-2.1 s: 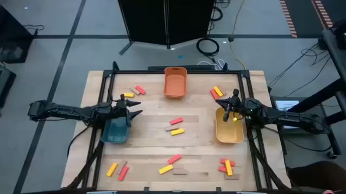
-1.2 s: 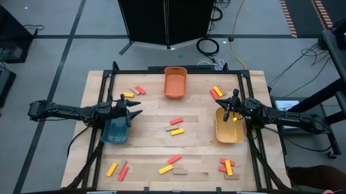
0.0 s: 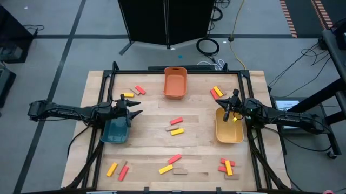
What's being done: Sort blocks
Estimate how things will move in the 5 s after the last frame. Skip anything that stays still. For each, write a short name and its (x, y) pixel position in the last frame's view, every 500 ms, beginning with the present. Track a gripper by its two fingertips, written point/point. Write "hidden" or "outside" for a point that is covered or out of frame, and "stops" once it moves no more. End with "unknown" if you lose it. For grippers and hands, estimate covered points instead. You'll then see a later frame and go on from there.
robot's left gripper: (141, 104)/(143, 111) (141, 104)/(143, 111) (141, 104)/(143, 111) (141, 104)/(143, 111) (142, 106)/(143, 111) (141, 106)/(143, 109) (139, 101)/(140, 108) (145, 88)/(149, 96) (149, 90)/(152, 98) (155, 95)/(156, 104) (156, 87)/(159, 95)
robot's right gripper: (215, 101)/(215, 101) (215, 101)/(215, 101) (215, 101)/(215, 101) (215, 101)/(215, 101) (215, 100)/(215, 100) (215, 98)/(215, 98) (218, 92)/(218, 91) (219, 86)/(222, 83) (212, 98)/(214, 95) (209, 121)/(211, 118) (213, 150)/(216, 148)

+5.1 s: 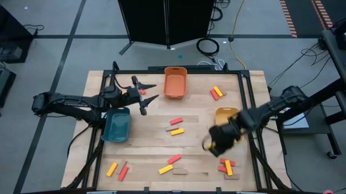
robot's right gripper: (217, 157)/(220, 155) (229, 174)/(233, 171) (225, 169)/(232, 163) (226, 167)/(233, 162) (225, 167)/(232, 164) (225, 167)/(231, 164) (224, 168)/(230, 165) (228, 167)/(232, 165) (230, 162)/(233, 160) (231, 131)/(234, 129) (228, 124)/(235, 120)

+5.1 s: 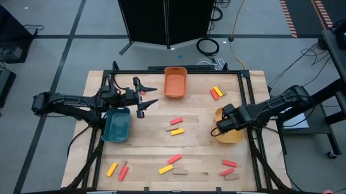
yellow block: (112, 169) (112, 169) (112, 169) (112, 169) (112, 169) (112, 169) hidden hidden hidden hidden (142, 137)
robot's left gripper: (157, 90)/(158, 99) (157, 99)/(158, 108) (147, 130)/(147, 135) (133, 148)/(135, 152) (111, 163)/(116, 168) (108, 174)/(114, 179) (107, 170)/(112, 175) (108, 169)/(113, 175) (109, 170)/(111, 173) (114, 164)/(116, 167) (144, 127)/(145, 131)
robot's right gripper: (228, 124)/(235, 120) (214, 124)/(220, 118) (186, 130)/(186, 120) (168, 148)/(165, 138) (165, 145)/(162, 136) (165, 145)/(162, 135) (165, 145)/(162, 135) (165, 145)/(162, 135) (165, 145)/(162, 135) (164, 143)/(161, 133) (158, 133)/(157, 123)

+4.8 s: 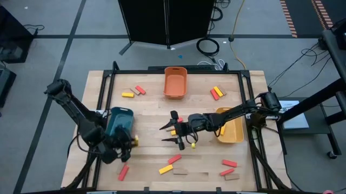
yellow block: (136, 141) (151, 131) (157, 126) (159, 124) (174, 111) hidden hidden hidden hidden hidden (221, 119)
robot's left gripper: (137, 141)/(138, 144) (155, 127)/(155, 131) (160, 123)/(160, 127) (161, 123)/(161, 127) (157, 118)/(157, 126) (144, 92)/(148, 100) (148, 96)/(150, 104) (148, 96)/(150, 104) (148, 96)/(150, 104) (147, 96)/(150, 104) (139, 92)/(144, 100)
robot's right gripper: (161, 139)/(159, 129) (155, 132)/(154, 121) (155, 130)/(154, 119) (154, 127)/(154, 122) (170, 112)/(171, 108) (213, 111)/(216, 109) (224, 119)/(227, 117) (223, 120)/(227, 117) (222, 120)/(225, 118) (204, 120)/(207, 117) (178, 127)/(178, 122)

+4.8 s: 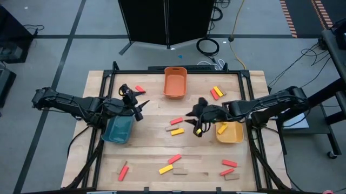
yellow block: (177, 131) (177, 131) (177, 131) (178, 131) (180, 130) hidden hidden (230, 136) stops
robot's left gripper: (145, 92)/(149, 100) (132, 90)/(137, 97) (133, 91)/(137, 99) (134, 94)/(138, 101) (134, 94)/(138, 101) (134, 94)/(138, 101) (134, 93)/(138, 101) (134, 93)/(138, 101) (135, 94)/(139, 101) (145, 106)/(146, 114) (148, 120)/(146, 129)
robot's right gripper: (184, 120)/(185, 116) (175, 128)/(175, 123) (179, 133)/(179, 125) (180, 134)/(180, 127) (187, 131)/(188, 128) (210, 126)/(212, 123) (226, 127)/(229, 125) (233, 129)/(236, 127) (229, 131)/(235, 128) (226, 133)/(232, 128) (192, 145)/(194, 138)

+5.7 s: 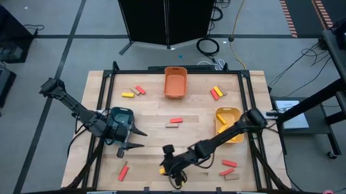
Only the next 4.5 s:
robot's right gripper: (163, 175)/(160, 166) (163, 174)/(160, 166) (165, 172)/(163, 164) (168, 171)/(166, 164) (167, 170)/(166, 167) (180, 155)/(179, 152) (198, 143)/(198, 140) (230, 122)/(233, 120) (232, 124)/(237, 122) (232, 123)/(237, 120)

